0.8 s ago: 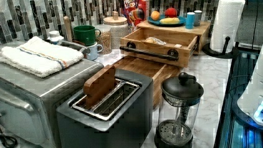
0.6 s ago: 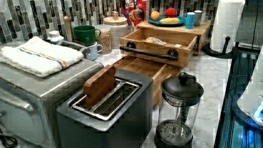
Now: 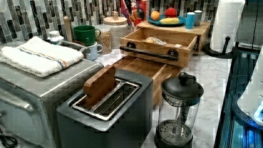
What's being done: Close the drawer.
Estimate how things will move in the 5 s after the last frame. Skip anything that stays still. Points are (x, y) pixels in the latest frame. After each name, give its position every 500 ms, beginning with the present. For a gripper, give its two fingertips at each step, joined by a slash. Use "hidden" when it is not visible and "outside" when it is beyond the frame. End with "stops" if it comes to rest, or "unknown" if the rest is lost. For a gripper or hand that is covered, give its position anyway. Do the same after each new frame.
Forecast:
wooden drawer with black handle: (159, 46) (159, 46) (159, 46) (159, 46) (159, 46) (159, 46) (159, 46) (161, 45) (164, 42) (166, 40) (169, 38)
black robot gripper: (128, 14)/(131, 12) (127, 22)/(130, 21) (125, 26)/(128, 25) (123, 36)/(125, 36) (126, 53)/(128, 53) (134, 64)/(136, 63) (141, 66)/(143, 66) (145, 62)/(147, 61) (149, 57)/(151, 57) (151, 54)/(153, 53) (154, 50)/(156, 50)

